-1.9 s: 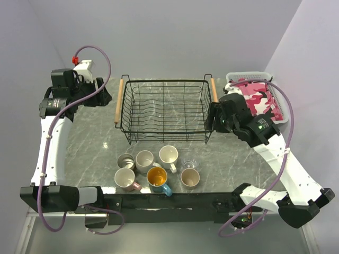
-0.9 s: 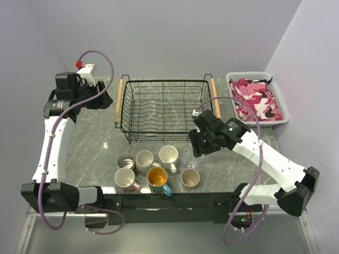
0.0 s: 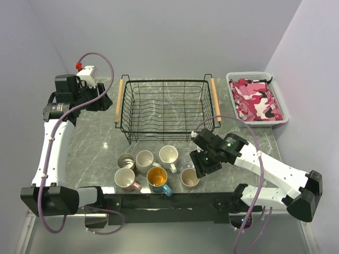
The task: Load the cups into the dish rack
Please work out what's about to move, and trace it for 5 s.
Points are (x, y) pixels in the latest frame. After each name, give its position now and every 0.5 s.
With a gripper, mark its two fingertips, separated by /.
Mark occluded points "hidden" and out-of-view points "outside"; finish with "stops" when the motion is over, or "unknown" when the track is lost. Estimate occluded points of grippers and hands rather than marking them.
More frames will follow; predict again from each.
beige handleless cup: (190, 178) (190, 178) (189, 174) (183, 126) (162, 87) (152, 77) (149, 77) (146, 73) (145, 72) (149, 65) (170, 77)
robot's left gripper: (101, 101)/(112, 102) (101, 100)/(113, 101) (99, 94)/(115, 95) (101, 68)/(117, 69) (122, 70)/(129, 66) (136, 72)/(139, 67) (140, 76)/(142, 70) (141, 75)/(143, 70) (144, 75)/(145, 72) (147, 74)/(149, 71) (156, 63)/(164, 63)
robot's right gripper: (198, 177)/(207, 173) (194, 179)/(201, 176) (198, 176)/(198, 176) (192, 126)/(193, 126) (169, 86)/(169, 86) (159, 81)/(159, 81) (155, 83)/(155, 83) (151, 79)/(151, 79) (149, 78)/(149, 78) (158, 81)/(161, 87) (197, 95)/(202, 101)

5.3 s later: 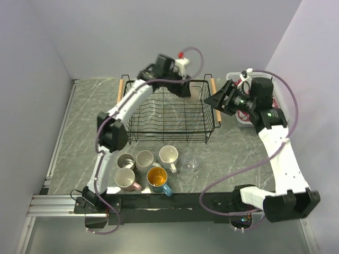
beige handleless cup: (192, 94) (191, 103) hidden hidden (188, 98) stops
robot's left gripper: (181, 90)/(189, 95) (182, 99)/(190, 108) (185, 95)/(194, 107) (186, 91)/(194, 101) (185, 90)/(194, 102) (186, 84)/(196, 96) (147, 63)/(161, 70) (121, 92)/(137, 96) (123, 95)/(138, 99) (123, 94)/(138, 97) (122, 92)/(137, 95)
robot's right gripper: (206, 100)/(213, 106) (213, 109)/(221, 114) (212, 115)/(219, 119) (211, 114)/(218, 118) (210, 114)/(217, 118) (210, 113)/(217, 118) (202, 118)/(210, 121) (181, 140)/(189, 137) (177, 145)/(183, 142) (174, 152)/(180, 148) (175, 155)/(176, 154)

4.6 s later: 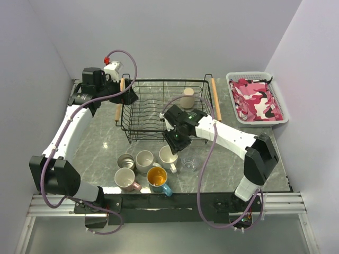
white mug with lettering: (168, 157) (170, 159) (172, 154) (175, 108) (166, 70) (159, 65) (159, 64) (157, 59) (158, 53) (157, 52) (153, 56)
robot's left gripper: (123, 94)/(138, 97) (122, 92)/(137, 95) (124, 90)/(139, 94) (123, 76)/(138, 79) (133, 68)/(141, 67) (149, 78)/(154, 74) (160, 74)/(165, 68) (161, 70)/(167, 63) (162, 70)/(167, 64) (165, 70)/(167, 68) (165, 80)/(166, 79)
robot's right gripper: (174, 154)/(179, 150) (176, 155)/(177, 155) (178, 149)/(179, 149) (176, 120)/(177, 120) (175, 72)/(175, 73) (165, 69)/(165, 69) (163, 69)/(163, 70) (161, 63)/(161, 63) (160, 60)/(160, 60) (161, 58)/(161, 58) (165, 70)/(165, 72)

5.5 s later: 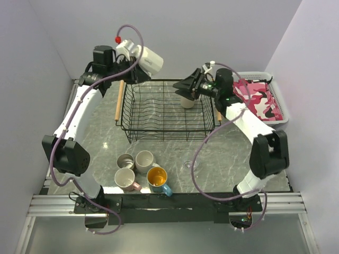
beige handleless cup: (188, 98) (188, 98) (188, 98) (189, 97) (191, 97) (196, 97) (199, 97) (199, 97) hidden hidden (199, 97)
white mug with lettering: (148, 60) (166, 94) (173, 99) (174, 99) (177, 99) (180, 100) stops
robot's left gripper: (149, 78)/(151, 78) (158, 105)/(160, 106) (164, 108)/(165, 109) (164, 106)/(166, 108) (168, 107)/(169, 108) (172, 108)/(173, 110) (168, 103)/(177, 114) (162, 95)/(173, 105) (135, 71)/(151, 79) (122, 89)/(138, 96) (112, 100)/(130, 107)
robot's right gripper: (174, 85)/(176, 91) (207, 74)/(209, 77) (213, 85)/(215, 89) (216, 91)/(218, 94) (215, 92)/(217, 96) (215, 93)/(217, 96) (215, 93)/(216, 97) (214, 98)/(216, 101) (178, 129)/(185, 129) (169, 154)/(176, 148) (167, 174)/(174, 167)

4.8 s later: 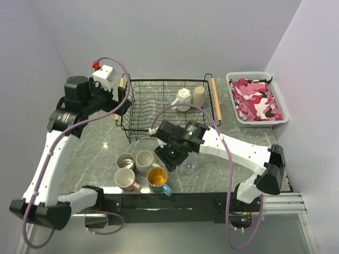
blue butterfly mug: (158, 180) (158, 180) (159, 181) (160, 182) (168, 138) (171, 97) (165, 78) (164, 65) (165, 63) (165, 60) (165, 57)
robot's left gripper: (113, 96)/(131, 102) (113, 108)/(130, 114) (113, 107)/(130, 113) (113, 101)/(130, 107) (112, 91)/(130, 97) (127, 63)/(141, 68) (135, 69)/(146, 72) (139, 67)/(150, 68) (141, 66)/(151, 66) (141, 66)/(149, 66) (152, 73)/(159, 72)
robot's right gripper: (169, 170)/(176, 163) (161, 173)/(168, 167) (159, 175)/(164, 169) (164, 178)/(166, 176) (164, 157)/(166, 155) (177, 92)/(179, 92) (169, 76)/(171, 76) (163, 66)/(164, 67) (162, 62)/(162, 63) (162, 61)/(163, 62) (162, 56)/(162, 57)

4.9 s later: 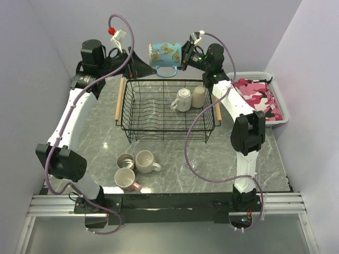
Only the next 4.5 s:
blue butterfly mug: (165, 58) (166, 55) (166, 54) (169, 46) (167, 49) (158, 51) (152, 50) (158, 66) (164, 77) (161, 85)
robot's left gripper: (149, 71)/(156, 71) (160, 70)/(167, 69) (169, 69)/(175, 65) (171, 62)/(173, 61) (166, 65)/(167, 64) (151, 55)/(152, 53) (146, 45)/(148, 45) (157, 80)/(159, 80) (158, 86)/(160, 86) (154, 95)/(157, 96)
robot's right gripper: (162, 57)/(162, 59) (160, 55)/(160, 57) (160, 54)/(160, 56) (162, 49)/(162, 50) (160, 56)/(160, 58) (163, 65)/(163, 69) (166, 78)/(167, 82) (183, 86)/(188, 86) (191, 94)/(198, 95) (193, 93)/(200, 93)

